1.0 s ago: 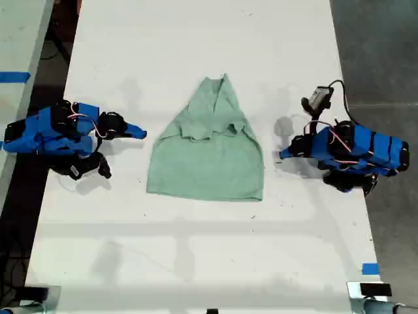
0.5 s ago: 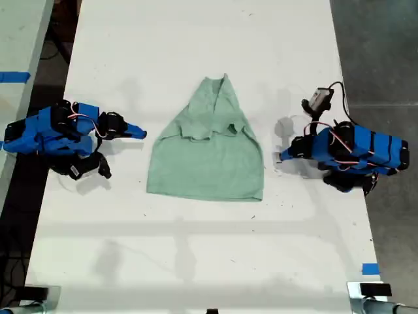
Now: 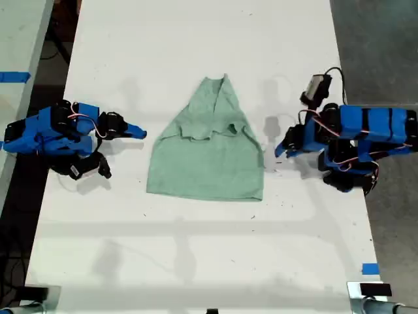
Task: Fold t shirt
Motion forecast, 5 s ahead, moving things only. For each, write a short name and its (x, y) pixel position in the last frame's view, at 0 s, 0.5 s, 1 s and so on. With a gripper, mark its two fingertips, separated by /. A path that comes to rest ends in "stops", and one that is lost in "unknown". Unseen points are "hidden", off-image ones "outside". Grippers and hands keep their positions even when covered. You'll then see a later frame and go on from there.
green t-shirt: (208, 149) (208, 149) (216, 151) (216, 151) (218, 152) (223, 154) (216, 152) (208, 152) stops
robot's right gripper: (286, 156)/(281, 154) (271, 166)/(260, 164) (272, 169)/(270, 168) (271, 159)/(269, 159) (278, 168)/(269, 167) (278, 165)/(276, 165) (237, 164)/(235, 164) (234, 166)/(219, 169) (276, 156)/(276, 156) (284, 166)/(283, 166) (282, 166)/(282, 166)

